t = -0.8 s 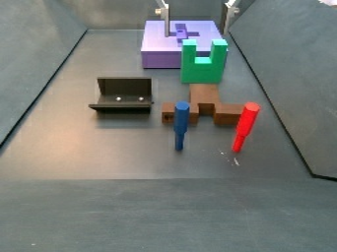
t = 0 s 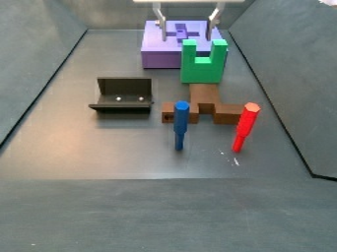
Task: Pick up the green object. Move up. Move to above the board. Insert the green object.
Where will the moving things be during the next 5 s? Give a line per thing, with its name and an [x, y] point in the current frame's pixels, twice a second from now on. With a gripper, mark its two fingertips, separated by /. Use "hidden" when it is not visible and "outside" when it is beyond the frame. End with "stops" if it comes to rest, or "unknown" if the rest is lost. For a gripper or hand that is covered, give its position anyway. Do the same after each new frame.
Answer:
green U-shaped block: [203, 62] [203, 62] [203, 62] [203, 62] [205, 61] [205, 60] [204, 59] [204, 56] [205, 39] hidden hidden
gripper: [164, 38]/[205, 38] [167, 39]/[205, 39] [172, 38]/[208, 37] [169, 49]/[203, 47] [178, 58]/[199, 57] [180, 56]/[195, 55] [181, 55]/[195, 54] [181, 54]/[196, 53] [182, 35]/[197, 34] outside outside

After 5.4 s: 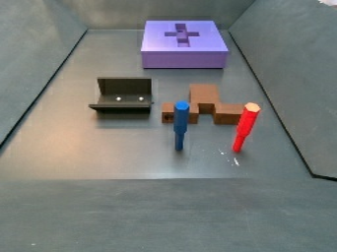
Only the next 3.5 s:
green U-shaped block: hidden hidden [204, 1] [200, 2] [194, 4] [184, 7] [175, 12] [179, 16]
gripper: outside outside outside outside outside outside [154, 6]/[167, 6] [159, 10]/[172, 10]

